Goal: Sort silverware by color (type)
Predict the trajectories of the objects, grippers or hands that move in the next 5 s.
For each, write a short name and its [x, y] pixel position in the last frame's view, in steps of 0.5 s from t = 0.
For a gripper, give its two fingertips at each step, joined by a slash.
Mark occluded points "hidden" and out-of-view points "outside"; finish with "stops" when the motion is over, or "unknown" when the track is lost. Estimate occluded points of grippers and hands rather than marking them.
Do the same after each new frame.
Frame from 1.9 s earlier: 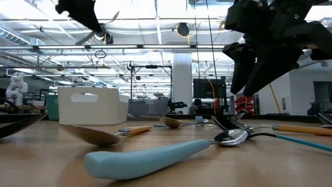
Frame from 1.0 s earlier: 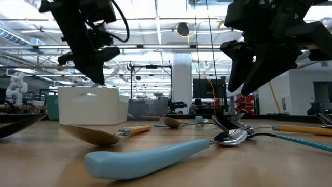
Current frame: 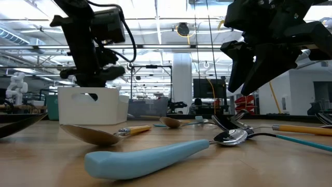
yellow handled spoon: [106, 134] [106, 134] [106, 134] [106, 134] [106, 134] [106, 134] [106, 134] [106, 134] [106, 134] [99, 133] [89, 132]
robot's left gripper: [99, 103]/[101, 103] [98, 108]/[100, 108] [96, 108]/[101, 109] [106, 83]/[110, 85] [121, 64]/[124, 65] [130, 44]/[134, 41] [122, 34]/[125, 29] [100, 23]/[101, 14] [82, 45]/[80, 40] [80, 50]/[77, 45] [80, 50]/[78, 45]
robot's right gripper: [244, 95]/[232, 92] [244, 95]/[233, 92] [244, 95]/[233, 93] [244, 95]/[233, 93] [250, 99]/[240, 97] [245, 95]/[234, 94] [215, 68]/[206, 69] [168, 63]/[157, 64] [138, 110]/[126, 106] [149, 139]/[137, 134] [151, 138]/[145, 136]

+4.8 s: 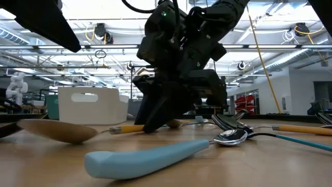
yellow handled spoon: [89, 131] [89, 132] [88, 132] [88, 132] [90, 132] [120, 107] [155, 75] [182, 50] [172, 51] [161, 52] [162, 46]
robot's left gripper: [80, 50]/[78, 45] [80, 50]/[78, 45] [85, 51]/[83, 47] [89, 52]/[88, 49] [90, 52]/[89, 48] [90, 52]/[89, 49] [84, 49]/[82, 47] [82, 57]/[81, 57] [80, 61]/[78, 62] [94, 67]/[92, 69] [104, 68]/[103, 70]
robot's right gripper: [151, 139]/[143, 136] [155, 138]/[149, 137] [132, 114]/[122, 116] [127, 134]/[119, 130] [128, 143]/[125, 141] [140, 133]/[138, 132] [177, 89]/[173, 89] [199, 48]/[195, 49] [175, 61]/[174, 62] [161, 52]/[161, 52] [161, 45]/[162, 45]

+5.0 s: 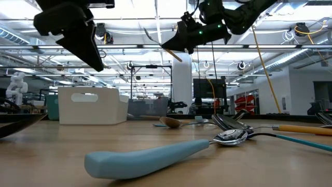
yellow handled spoon: [162, 46] [158, 60] [154, 73] [150, 82] [148, 83] [147, 86] hidden hidden hidden hidden hidden
robot's left gripper: [104, 68]/[103, 70] [120, 64]/[120, 66] [118, 65]/[118, 66] [118, 65]/[118, 66] [119, 65]/[119, 66] [119, 65]/[119, 66] [119, 65]/[119, 66] [119, 65]/[119, 66] [119, 65]/[120, 65] [138, 56]/[140, 55] [147, 58]/[151, 58]
robot's right gripper: [161, 45]/[162, 45] [156, 50]/[156, 51] [150, 71]/[151, 72] [151, 82]/[152, 82] [147, 82]/[148, 83] [145, 84]/[146, 84] [145, 86]/[147, 87] [148, 74]/[150, 75] [179, 47]/[179, 49] [219, 62]/[218, 63] [232, 78]/[231, 79]

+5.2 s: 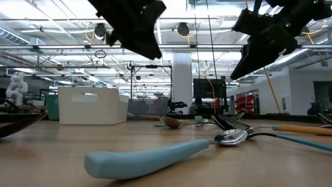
light blue handled spoon: [201, 120] [201, 120] [200, 120] [196, 121] [193, 121] [193, 121] [193, 121] [193, 121] [195, 121] [196, 122] [190, 104]
robot's left gripper: [156, 59]/[161, 58] [176, 68]/[183, 66] [183, 81]/[199, 79] [197, 92]/[214, 95] [184, 104]/[200, 108] [189, 112]/[205, 114] [189, 119]/[204, 122] [192, 121]/[205, 123] [197, 126]/[204, 127] [200, 125]/[201, 126] [197, 102]/[198, 103]
robot's right gripper: [233, 78]/[232, 78] [242, 86]/[240, 85] [246, 88]/[244, 87] [268, 93]/[266, 91] [267, 81]/[264, 80] stops

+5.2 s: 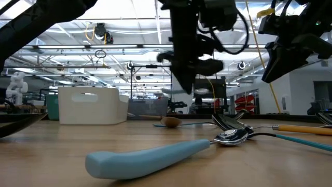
light blue handled spoon: [185, 91] [166, 70] [164, 33] [117, 39] [107, 67] [105, 83] [102, 88] [99, 93] hidden hidden hidden
robot's left gripper: [183, 91]/[184, 92] [166, 72]/[167, 72] [168, 34]/[168, 35] [120, 38]/[121, 39] [105, 67]/[105, 67] [110, 85]/[110, 85] [105, 92]/[106, 92] [104, 100]/[105, 100] [101, 108]/[103, 108] stops
robot's right gripper: [267, 81]/[265, 80] [273, 79]/[270, 79] [281, 76]/[277, 76] [276, 69]/[272, 69] [258, 57]/[256, 56] [254, 54]/[251, 53] [260, 57]/[256, 57] stops

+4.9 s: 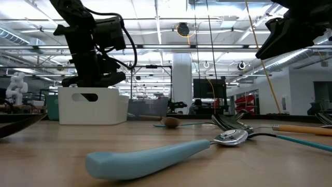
white plastic bin: [93, 106] [93, 106] [95, 106] [104, 106] [103, 106] [103, 106] [103, 106] [103, 106] [103, 106] [104, 106] [92, 106]
robot's left gripper: [100, 110]/[103, 110] [100, 110]/[103, 110] [103, 113]/[105, 113] [104, 112]/[107, 113] [100, 100]/[106, 101] [112, 77]/[116, 77] [104, 72]/[105, 73] [101, 83]/[99, 86] [101, 90]/[99, 92] [98, 94]/[98, 95] [97, 95]/[98, 95]

